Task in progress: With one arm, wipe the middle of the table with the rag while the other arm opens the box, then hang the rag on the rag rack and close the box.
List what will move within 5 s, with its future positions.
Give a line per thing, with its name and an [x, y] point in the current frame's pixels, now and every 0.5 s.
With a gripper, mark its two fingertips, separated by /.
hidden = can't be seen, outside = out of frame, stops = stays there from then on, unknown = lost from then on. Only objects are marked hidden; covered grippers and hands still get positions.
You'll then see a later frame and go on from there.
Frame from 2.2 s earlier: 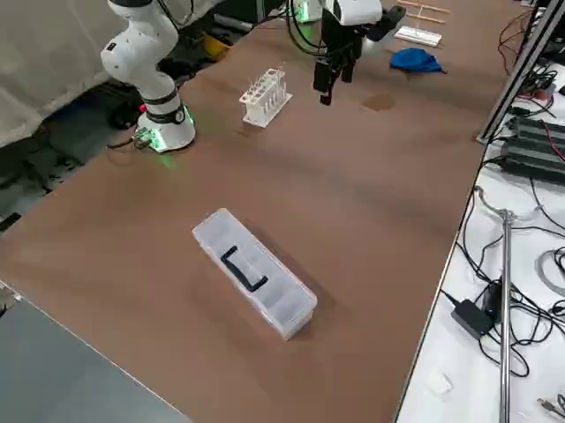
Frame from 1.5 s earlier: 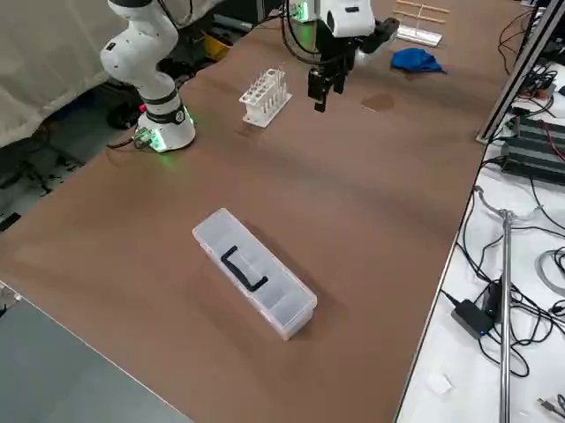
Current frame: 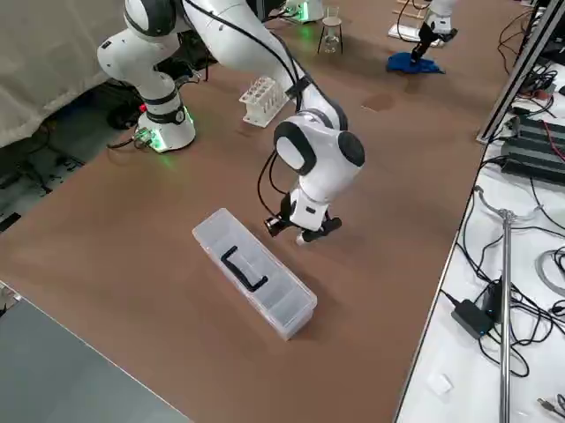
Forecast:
blue rag: [413, 63] [403, 73] [393, 82] [384, 89] [375, 96] [367, 102] [368, 103] [368, 103] [382, 99] [389, 93] [393, 87]
left gripper: [273, 235]/[268, 227] [267, 240]/[261, 232] [261, 243]/[255, 235] [254, 243]/[248, 235] [248, 243]/[242, 235] [241, 245]/[235, 237] [233, 252]/[226, 244] [224, 259]/[217, 251] [267, 242]/[261, 234] [294, 204]/[295, 191] [314, 162]/[325, 142]
right gripper: [411, 63]/[415, 64] [399, 68]/[404, 70] [388, 75]/[393, 76] [379, 82]/[383, 83] [369, 89]/[373, 90] [361, 94]/[366, 96] [362, 95]/[366, 97] [362, 96]/[366, 98] [376, 93]/[380, 95] [384, 88]/[388, 89] [389, 81]/[393, 83]

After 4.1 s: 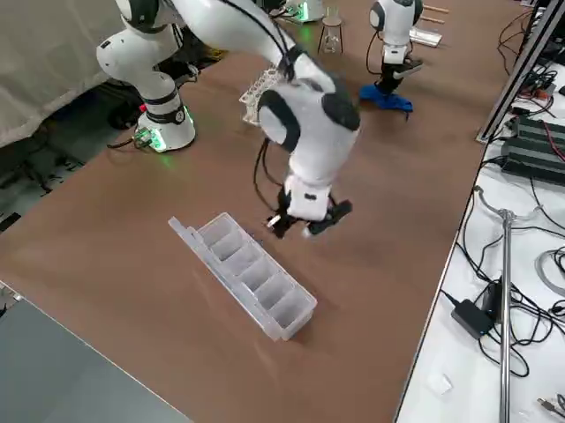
blue rag: [386, 98] [390, 92] [393, 86] [397, 80] [401, 76] [405, 71] [416, 54] [432, 27] [436, 13] [432, 6] [429, 4]
left gripper: [278, 237]/[272, 229] [298, 195]/[301, 181] [318, 154]/[331, 133] [337, 112]/[360, 85] [332, 111]/[354, 85] [326, 110]/[348, 85] [323, 110]/[346, 86] stops
right gripper: [380, 93]/[384, 94] [385, 86]/[389, 88] [390, 80]/[394, 82] [395, 74]/[399, 76] [399, 70]/[403, 71] [403, 65]/[408, 67] [415, 47]/[419, 49] [431, 19]/[435, 21] outside outside outside

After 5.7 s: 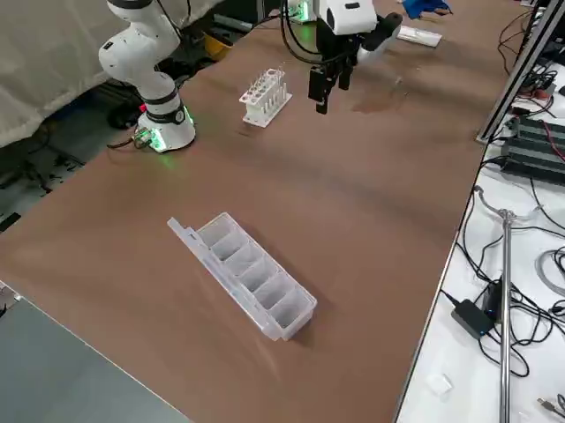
left gripper: [321, 114]/[343, 90] [308, 125]/[330, 100] [258, 150]/[279, 126] [200, 177]/[219, 156] [163, 208]/[179, 189] [159, 245]/[169, 227] [183, 248]/[193, 231] [207, 251]/[217, 234] [231, 255]/[240, 238] [240, 246]/[248, 227] [250, 238]/[256, 216]

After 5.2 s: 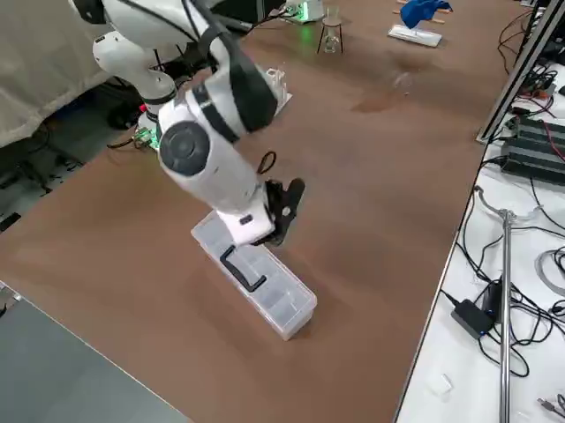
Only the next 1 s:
left gripper: [253, 234]/[260, 211] [284, 182]/[297, 157] [314, 130]/[334, 103]

